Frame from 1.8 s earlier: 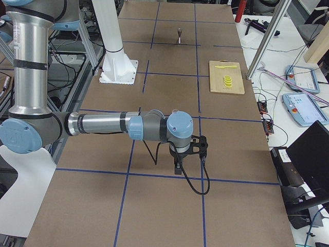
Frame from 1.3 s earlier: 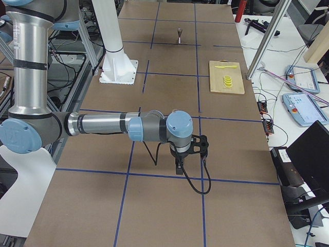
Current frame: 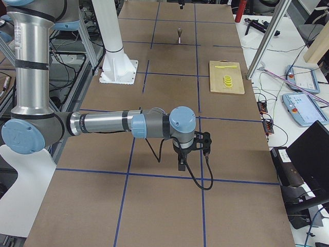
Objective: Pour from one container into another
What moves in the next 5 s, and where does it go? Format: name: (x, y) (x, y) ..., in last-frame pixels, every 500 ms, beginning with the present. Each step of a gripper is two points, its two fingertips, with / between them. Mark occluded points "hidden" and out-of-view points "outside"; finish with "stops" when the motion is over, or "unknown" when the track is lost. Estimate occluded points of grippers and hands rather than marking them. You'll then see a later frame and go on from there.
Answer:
robot's left gripper: (184, 6)/(182, 10) (177, 14)/(176, 17) (175, 21)/(174, 25) (172, 25)/(173, 30) (174, 26)/(175, 32) (175, 32)/(176, 37) (178, 34)/(179, 39) (180, 36)/(180, 40) stops
robot's right gripper: (184, 148)/(183, 167) (184, 148)/(183, 166) (184, 146)/(184, 165) (185, 140)/(184, 158) (187, 128)/(185, 145) (186, 118)/(184, 134) (184, 116)/(182, 131) (184, 113)/(181, 128) (183, 111)/(180, 125) stops

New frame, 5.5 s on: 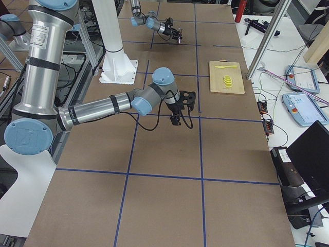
robot's left gripper: (182, 37)/(182, 39) (182, 37)/(182, 38) (184, 36)/(184, 37) (186, 37)/(186, 38) (186, 38)/(186, 39) (186, 41)/(186, 42) stops
robot's right gripper: (183, 110)/(180, 124) (183, 110)/(180, 124) (182, 110)/(179, 124) (177, 108)/(175, 121) (173, 103)/(171, 116) (171, 100)/(169, 112) (172, 100)/(170, 112) (174, 104)/(173, 114) (175, 106)/(174, 116) (174, 110)/(173, 121) (173, 111)/(173, 122)

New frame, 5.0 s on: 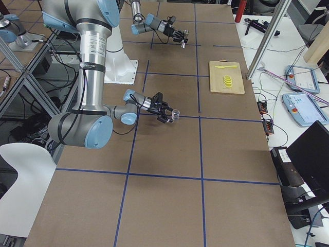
robot's right gripper: (173, 111)/(173, 121) (173, 111)/(173, 121) (173, 110)/(174, 120) (174, 110)/(176, 119) (177, 110)/(178, 120) stops

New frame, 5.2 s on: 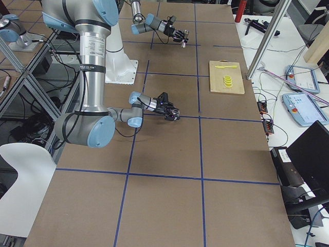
steel jigger: (185, 39) (185, 39) (185, 40) (183, 44) (182, 49) (182, 53) (182, 57) (182, 59) (183, 61) stops
small clear glass cup: (175, 115) (178, 109) (181, 103) (184, 92) (186, 82) (187, 74) (188, 66) (186, 64) (185, 62) (185, 60) (185, 59)
robot's left gripper: (188, 41)/(187, 43) (188, 41)/(187, 43) (188, 41)/(187, 43) (187, 47)/(186, 49) (185, 52)/(183, 54) (184, 56)/(182, 57) (184, 60)/(182, 62) (185, 64)/(183, 65) stops
robot's right gripper: (179, 111)/(180, 119) (180, 112)/(181, 118) (184, 103)/(185, 109) (185, 93)/(188, 97) (187, 81)/(191, 85) (189, 70)/(193, 73) (189, 65)/(193, 67) (188, 63)/(193, 64) (187, 61)/(192, 61) (186, 61)/(191, 61) (186, 58)/(191, 59)

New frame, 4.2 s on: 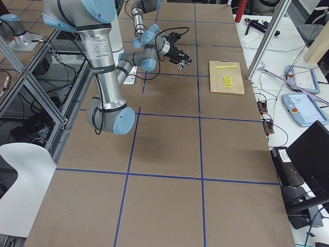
small clear glass cup: (185, 61) (185, 60) (186, 59) (188, 57) (189, 55) stops
robot's right gripper: (187, 61)/(191, 62) (186, 60)/(191, 60) (187, 58)/(192, 58) (190, 57)/(195, 57) (191, 55)/(196, 54) (192, 56)/(197, 54) (191, 56)/(196, 54) stops

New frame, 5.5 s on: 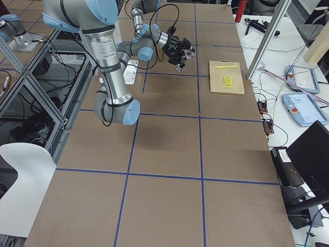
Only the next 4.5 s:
steel jigger: (182, 63) (182, 63) (182, 63) (182, 63) (182, 63) (183, 62) (184, 61) (186, 58) (191, 52) (195, 46)
small clear glass cup: (189, 54) (189, 54) (189, 53) (189, 52) (189, 51) (190, 51) (191, 52) (192, 55) (191, 63) (189, 71)
robot's left gripper: (184, 67)/(183, 68) (184, 67)/(183, 68) (184, 67)/(183, 68) (184, 67)/(183, 68) (185, 66)/(183, 68) (185, 66)/(183, 67) (185, 65)/(184, 67) (188, 63)/(187, 64) (193, 57)/(191, 58) (198, 49)/(197, 51)
robot's right gripper: (191, 56)/(195, 52) (191, 56)/(195, 52) (191, 56)/(195, 51) (191, 54)/(195, 49) (191, 53)/(195, 49) (191, 52)/(195, 49) (193, 51)/(196, 49) (196, 53)/(199, 53) (197, 59)/(199, 61) (194, 68)/(195, 72)

